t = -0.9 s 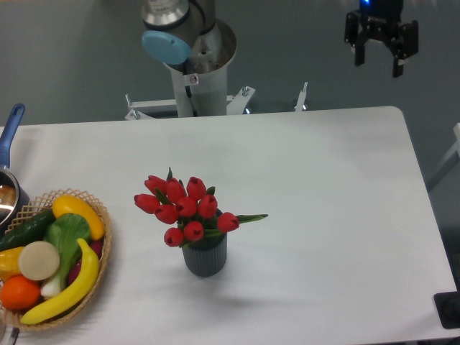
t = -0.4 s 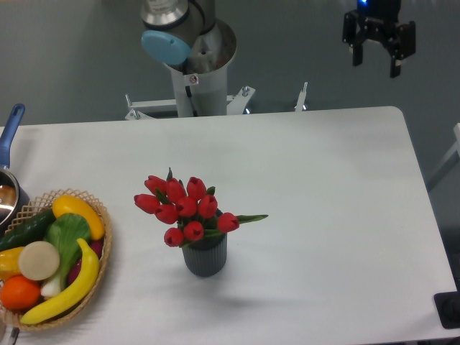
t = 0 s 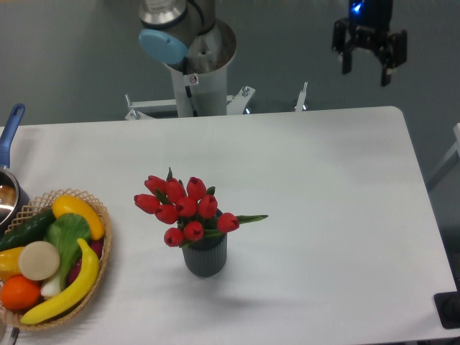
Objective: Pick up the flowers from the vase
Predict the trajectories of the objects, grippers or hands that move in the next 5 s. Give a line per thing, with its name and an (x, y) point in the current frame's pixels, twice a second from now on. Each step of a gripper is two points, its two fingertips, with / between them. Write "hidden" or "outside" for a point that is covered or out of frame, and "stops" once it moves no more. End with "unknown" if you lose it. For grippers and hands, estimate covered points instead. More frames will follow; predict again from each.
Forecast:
red tulip bouquet: (191, 211) (191, 211) (191, 211) (191, 211) (191, 211) (191, 211) (191, 211) (191, 211) (191, 213) (188, 217) (183, 217)
gripper: (388, 78)/(351, 68) (363, 109)/(321, 100) (345, 127)/(300, 118) (300, 158)/(258, 142) (261, 180)/(223, 157) (242, 202)/(208, 175) (234, 215)/(201, 186) (223, 227)/(192, 196) (213, 237)/(184, 204) (203, 241)/(183, 217) (198, 236)/(184, 220)

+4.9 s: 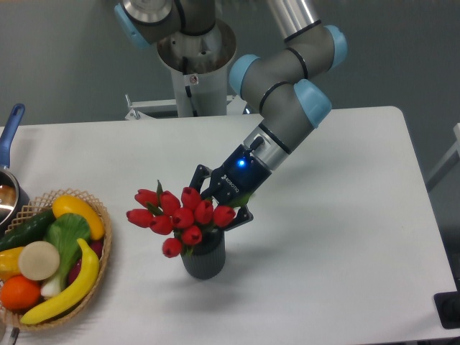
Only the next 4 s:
red tulip bouquet: (184, 218) (181, 211) (179, 187) (182, 172) (204, 141) (247, 124) (318, 125) (349, 128) (360, 129)
gripper: (199, 236)/(185, 220) (195, 229)/(180, 213) (191, 210)/(174, 194) (196, 198)/(176, 181) (213, 167)/(188, 151) (250, 148)/(222, 133) (335, 146)/(305, 135) (367, 149)/(339, 140) (363, 152)/(336, 143)

